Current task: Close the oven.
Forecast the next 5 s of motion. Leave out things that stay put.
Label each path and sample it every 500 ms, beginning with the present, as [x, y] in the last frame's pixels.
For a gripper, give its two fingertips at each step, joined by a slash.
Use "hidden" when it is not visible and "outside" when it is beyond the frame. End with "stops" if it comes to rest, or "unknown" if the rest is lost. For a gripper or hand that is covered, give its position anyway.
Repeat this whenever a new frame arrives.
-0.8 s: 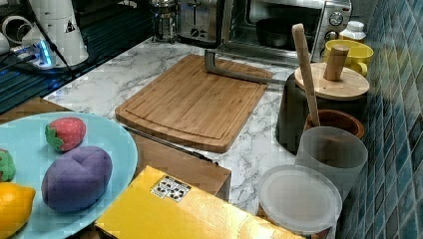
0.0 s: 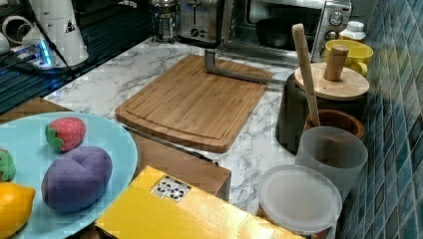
toaster oven door: [258, 61] [258, 61] [258, 61] [258, 61] [258, 61] [258, 61] [258, 59] [259, 57] [261, 51] [265, 40] [270, 29]
robot gripper: outside outside [247, 50]/[242, 43] [244, 58]/[240, 52] [240, 71]/[236, 66] [239, 76]/[236, 71] [241, 73]/[237, 68] [242, 69]/[238, 66] [248, 57]/[244, 54] [259, 33]/[256, 30] [271, 8]/[268, 5]

